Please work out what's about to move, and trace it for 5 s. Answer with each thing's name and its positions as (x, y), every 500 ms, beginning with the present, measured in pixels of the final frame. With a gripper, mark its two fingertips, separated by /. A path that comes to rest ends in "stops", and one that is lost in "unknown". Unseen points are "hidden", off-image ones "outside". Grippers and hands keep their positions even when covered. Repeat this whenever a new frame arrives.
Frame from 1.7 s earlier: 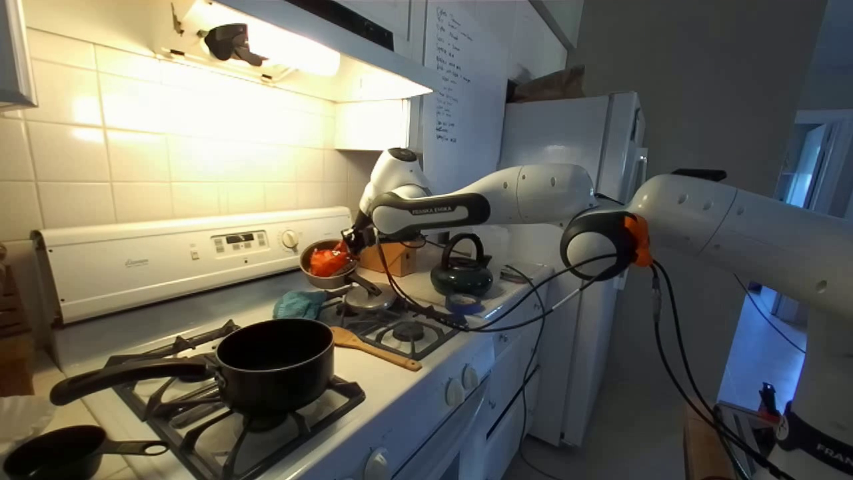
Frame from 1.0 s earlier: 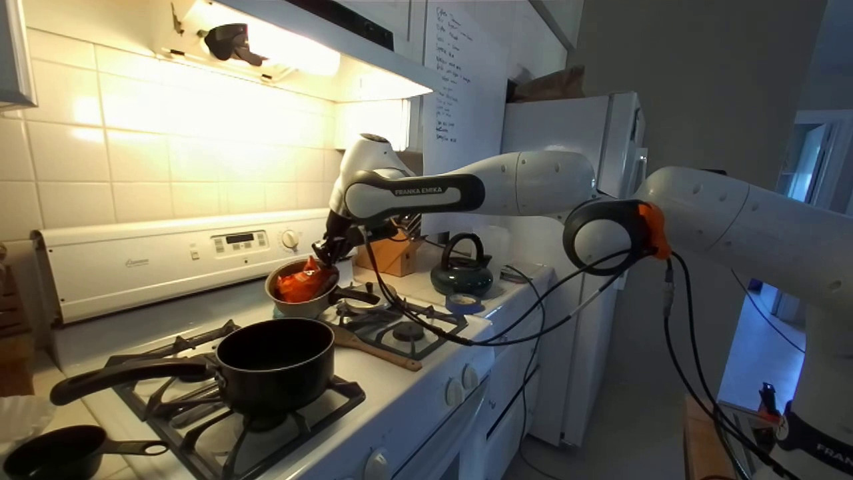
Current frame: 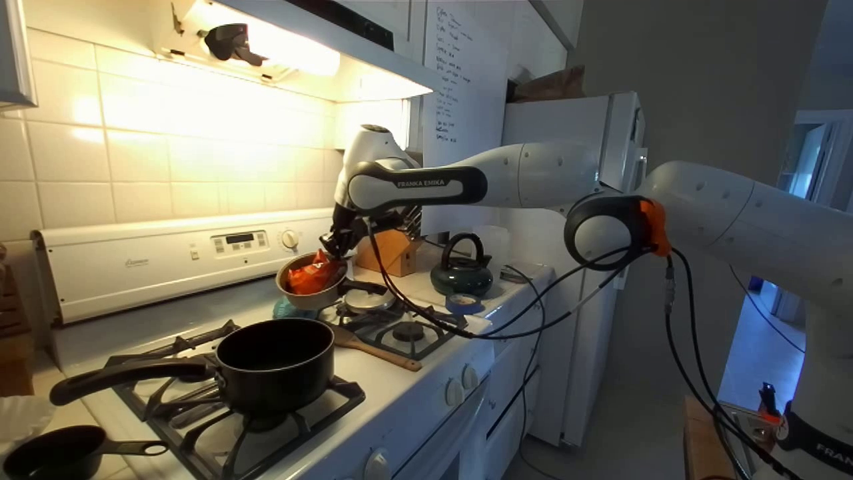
small steel saucepan: (313, 281) (299, 298) (296, 299) (301, 295) (309, 297) (318, 299) (322, 301) (321, 301) (318, 301) stops
orange snack bag: (312, 275) (297, 293) (293, 295) (301, 289) (309, 289) (319, 291) (322, 293) (320, 294) (317, 295) (315, 295) (307, 292)
gripper: (338, 262)/(336, 262) (324, 278)/(322, 278) (323, 281)/(321, 282) (333, 277)/(331, 278) (344, 283)/(341, 283) (353, 287)/(351, 287) (357, 290)/(355, 289) (352, 288)/(350, 288) (347, 294)/(345, 293) (355, 304)/(343, 302) (358, 293)/(331, 294)

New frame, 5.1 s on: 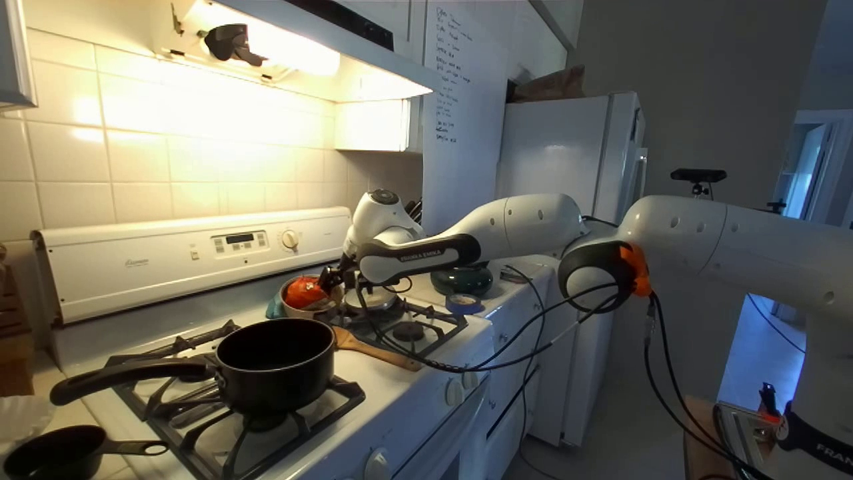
gripper: (357, 290)/(329, 292) (343, 273)/(313, 279) (335, 260)/(304, 266) (336, 258)/(305, 264) (320, 267)/(287, 274) (287, 273)/(251, 283) (219, 289)/(177, 310) (156, 307)/(113, 333) (138, 313)/(111, 341) (129, 321)/(119, 350) (87, 340)/(89, 377)

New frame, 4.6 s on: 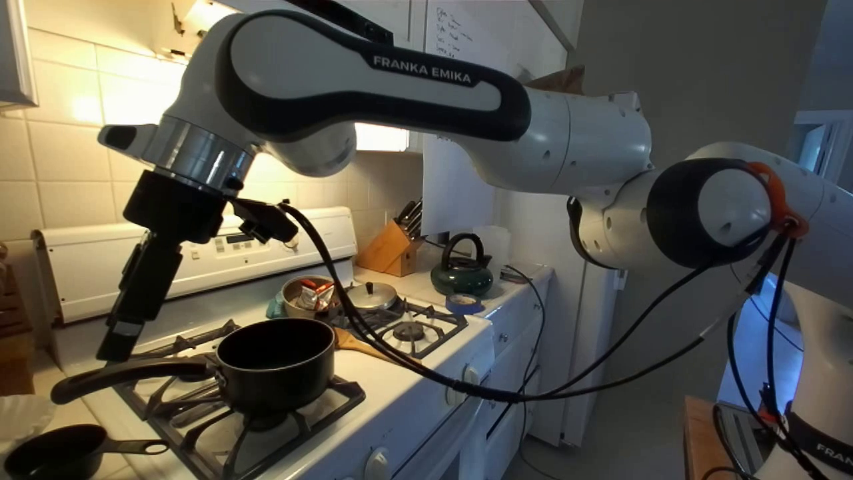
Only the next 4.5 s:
gripper: (122, 325)/(115, 356) (77, 344)/(81, 384) (49, 356)/(67, 400) (47, 363)/(68, 409) outside outside (154, 447)/outside (279, 378)/outside (360, 321)/(293, 435) (352, 271)/(319, 361)

